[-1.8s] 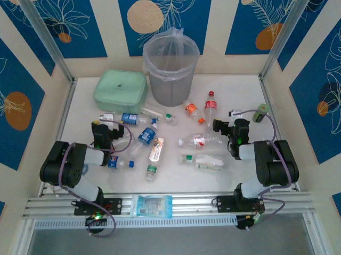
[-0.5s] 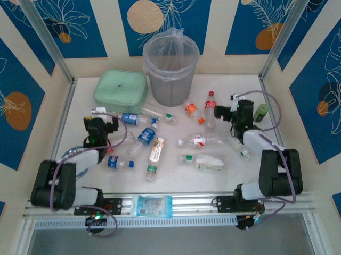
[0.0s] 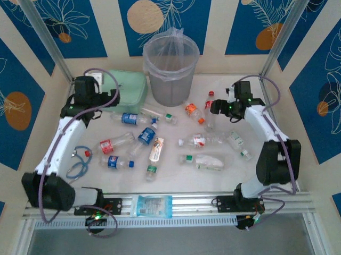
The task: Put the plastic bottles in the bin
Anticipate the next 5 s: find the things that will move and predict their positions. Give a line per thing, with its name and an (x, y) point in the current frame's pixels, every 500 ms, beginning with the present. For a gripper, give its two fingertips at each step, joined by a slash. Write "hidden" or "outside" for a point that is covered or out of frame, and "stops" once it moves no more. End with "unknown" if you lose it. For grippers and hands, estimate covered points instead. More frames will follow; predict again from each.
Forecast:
red-capped cola bottle: (210, 112) (210, 112) (209, 111) (215, 84) (214, 56) (188, 47) (173, 49) (175, 59) (177, 66) (181, 78) (181, 78)
gray bin with plastic liner: (171, 68) (171, 68) (171, 68) (171, 68) (171, 68) (171, 68) (171, 69) (172, 71) (175, 72) (178, 72) (178, 72)
robot's left gripper: (93, 94)/(114, 93) (105, 111)/(123, 111) (105, 112)/(123, 112) (102, 113)/(122, 114) (103, 113)/(122, 114) (101, 114)/(121, 114) (103, 115)/(122, 116) (103, 117)/(122, 118) stops
robot's right gripper: (214, 110)/(229, 112) (207, 113)/(221, 116) (206, 108)/(215, 110) (220, 99)/(226, 100) (215, 59)/(221, 60) (189, 36)/(195, 35) (171, 58)/(175, 56) (178, 66)/(182, 64) (173, 68)/(183, 65) (180, 49)/(194, 45) (220, 85)/(237, 85)

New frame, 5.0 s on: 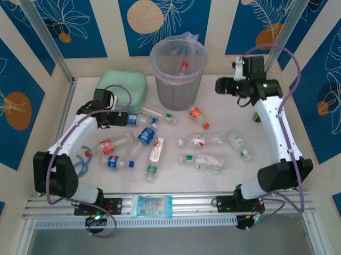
small clear bottle with green neck band: (238, 145) (238, 145) (238, 145) (238, 144) (238, 142) (239, 139) (236, 125) (232, 109) (225, 92) (207, 73) (196, 61)
robot's right gripper: (220, 86)/(237, 87) (233, 131)/(253, 137) (236, 134)/(254, 143) (231, 136)/(247, 146) (232, 136)/(248, 146) (235, 133)/(248, 142) (239, 132)/(247, 138) (237, 116)/(246, 121) (218, 91)/(226, 96) (204, 68)/(212, 74) (190, 52)/(195, 57)

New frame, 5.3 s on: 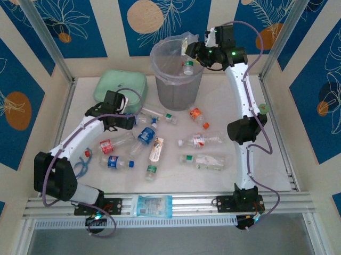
small clear bottle with green neck band: (189, 54) (183, 60) hidden hidden hidden hidden hidden hidden hidden hidden hidden
tea bottle with white and orange label: (155, 158) (155, 158) (155, 158) (155, 158) (155, 158) (155, 158) (155, 157) (157, 145) (161, 101) (164, 58) (171, 35)
robot's left gripper: (111, 116)/(130, 121) (110, 115)/(128, 121) (109, 115)/(128, 121) (109, 116)/(128, 121) (132, 126)/(150, 133) (146, 153)/(163, 159) (145, 158)/(157, 163) (149, 151)/(159, 155) (148, 106)/(158, 111) (158, 59)/(168, 63) (164, 42)/(174, 45)
robot's right gripper: (186, 53)/(193, 58) (177, 63)/(185, 64) (169, 67)/(185, 65) (176, 56)/(197, 52) (208, 93)/(228, 96) (220, 99)/(233, 109) (221, 103)/(233, 113) (224, 104)/(233, 116) (226, 101)/(233, 115) (220, 107)/(232, 118) (218, 119)/(232, 129)

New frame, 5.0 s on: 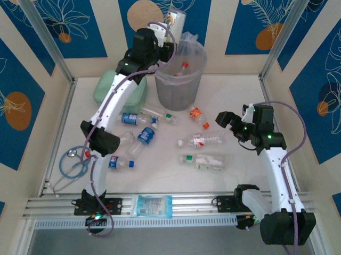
tea bottle with white and orange label: (171, 35) (178, 55) hidden hidden hidden hidden hidden hidden hidden hidden hidden
large square clear bottle with green neck band: (204, 161) (204, 161) (204, 161) (204, 161) (204, 161) (204, 161) (202, 158) (201, 156) (198, 141) (194, 106) (189, 72)
robot's left gripper: (164, 42)/(174, 44) (169, 62)/(178, 65) (167, 62)/(182, 66) (167, 52)/(184, 58) (144, 75)/(163, 83) (120, 131)/(139, 135) (112, 134)/(132, 136) (114, 132)/(134, 134) (120, 134)/(138, 136) (123, 138)/(141, 139) (127, 148)/(144, 147)
robot's right gripper: (218, 119)/(232, 129) (217, 126)/(231, 135) (217, 133)/(231, 143) (207, 141)/(223, 145) (189, 159)/(200, 144) (188, 167)/(192, 150) (187, 167)/(189, 156) (185, 161)/(187, 154) (181, 141)/(183, 134) (170, 108)/(175, 99) (182, 63)/(190, 56)

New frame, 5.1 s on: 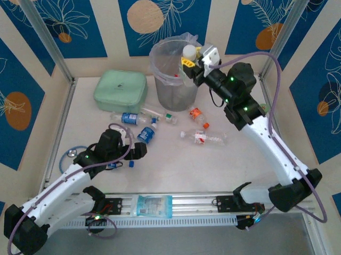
large square clear bottle with green neck band: (189, 67) (184, 51) (180, 54) (176, 63) (174, 70) stops
blue-label bottle with white cap: (143, 140) (143, 140) (143, 140) (143, 140) (143, 140) (143, 140) (143, 140) (143, 140) (146, 137) (149, 134) (157, 133)
robot's left gripper: (128, 148)/(145, 147) (129, 146)/(146, 146) (129, 147)/(146, 146) (129, 147)/(146, 146) (128, 147)/(145, 146) (121, 139)/(140, 141) (127, 138)/(143, 144) (133, 142)/(145, 147) (136, 142)/(146, 146) (139, 143)/(146, 146) (154, 138)/(161, 141)
robot's right gripper: (184, 58)/(192, 51) (191, 29)/(199, 28) (175, 39)/(181, 38) (170, 50)/(179, 51) (166, 47)/(181, 45) (183, 42)/(205, 38) (220, 86)/(238, 91) (220, 109)/(234, 117) (215, 112)/(225, 121) (212, 112)/(222, 120) (186, 114)/(195, 116)

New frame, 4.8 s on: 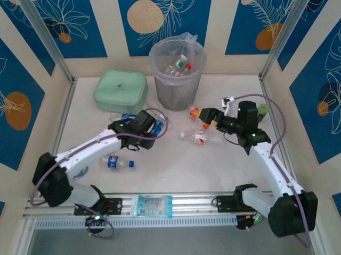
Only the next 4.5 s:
blue-label bottle with white cap: (151, 132) (170, 133) (171, 133) (197, 89) (192, 49) (173, 66) (172, 73) stops
robot's left gripper: (143, 137)/(150, 140) (162, 139)/(168, 142) (164, 138)/(169, 142) (143, 134)/(161, 140) (125, 145)/(145, 147) (120, 152)/(138, 154) (118, 154)/(138, 156) (118, 154)/(139, 157) (119, 152)/(139, 155) (115, 150)/(136, 151)
robot's right gripper: (198, 113)/(208, 119) (181, 112)/(188, 115) (179, 115)/(181, 115) (206, 79)/(209, 79) (211, 32)/(215, 32) (179, 46)/(183, 45) (173, 60)/(177, 60) (176, 53)/(189, 51) (189, 43)/(205, 39) (208, 90)/(223, 93)

